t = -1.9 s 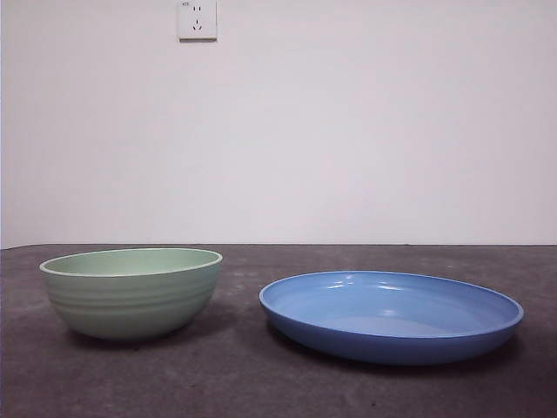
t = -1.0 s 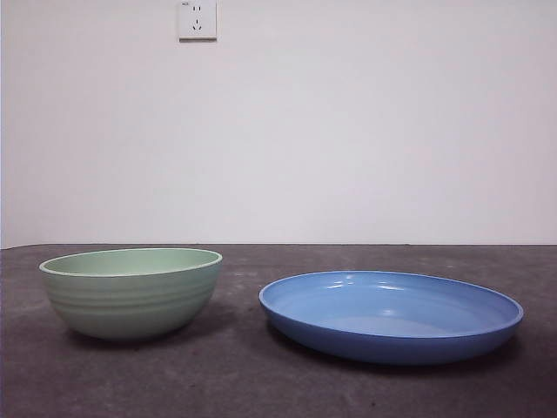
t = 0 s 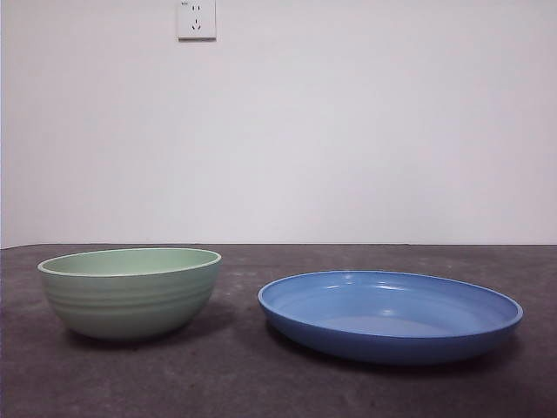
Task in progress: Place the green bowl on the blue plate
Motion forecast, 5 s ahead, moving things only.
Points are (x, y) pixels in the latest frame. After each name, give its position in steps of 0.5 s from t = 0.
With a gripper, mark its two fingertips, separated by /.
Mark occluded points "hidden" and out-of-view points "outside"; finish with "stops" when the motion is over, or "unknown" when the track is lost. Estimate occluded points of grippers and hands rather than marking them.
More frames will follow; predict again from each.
green bowl: (131, 293) (131, 293) (131, 293) (131, 293) (131, 293) (131, 293) (131, 293) (131, 293) (116, 281) (125, 251) (241, 182)
left gripper: outside outside outside (71, 12)/(75, 2) (56, 42)/(59, 37) (42, 65)/(45, 61) (5, 122)/(69, 104) (3, 256)/(95, 230) (19, 283)/(63, 267) (45, 245)/(60, 241) (169, 176)/(181, 172)

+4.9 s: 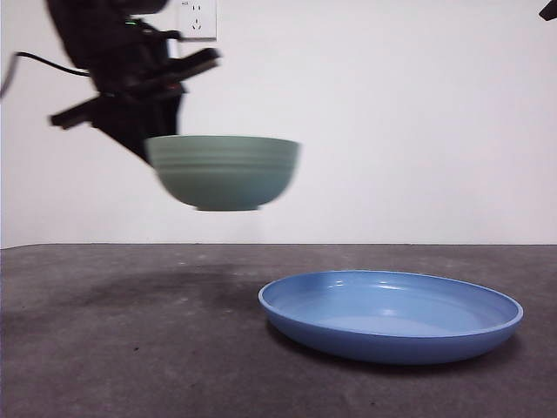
green bowl: (223, 172) (367, 258) (374, 286) stops
left gripper: (152, 166)/(164, 162) (287, 242)/(302, 239) (294, 270)/(311, 266) (287, 252)/(357, 233) (181, 69)/(268, 0) outside outside outside outside outside outside
right gripper: outside outside outside outside outside outside outside outside outside (514, 109)/(555, 132) (493, 201)/(548, 226)

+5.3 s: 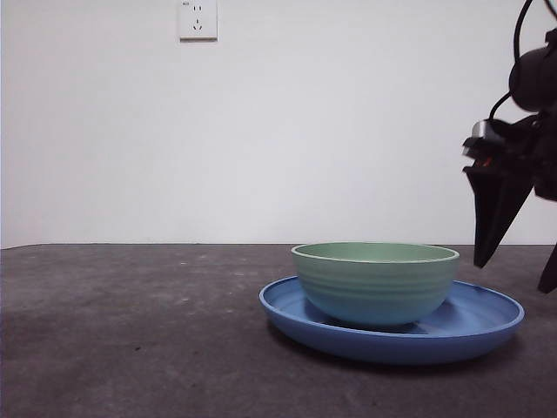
green bowl: (375, 284) (375, 284) (379, 274) (369, 252) (294, 233) (225, 255) (213, 285) (212, 294) stops
blue plate: (391, 317) (391, 317) (391, 309) (380, 284) (296, 268) (222, 297) (208, 327) (210, 336) stops
right gripper: (479, 266)/(542, 291) (462, 302)/(504, 314) (469, 302)/(485, 301) (462, 274)/(477, 273) (394, 258)/(409, 257) (334, 279)/(350, 276) (322, 313)/(340, 310) (338, 298)/(381, 309) (395, 129)/(471, 168) outside outside

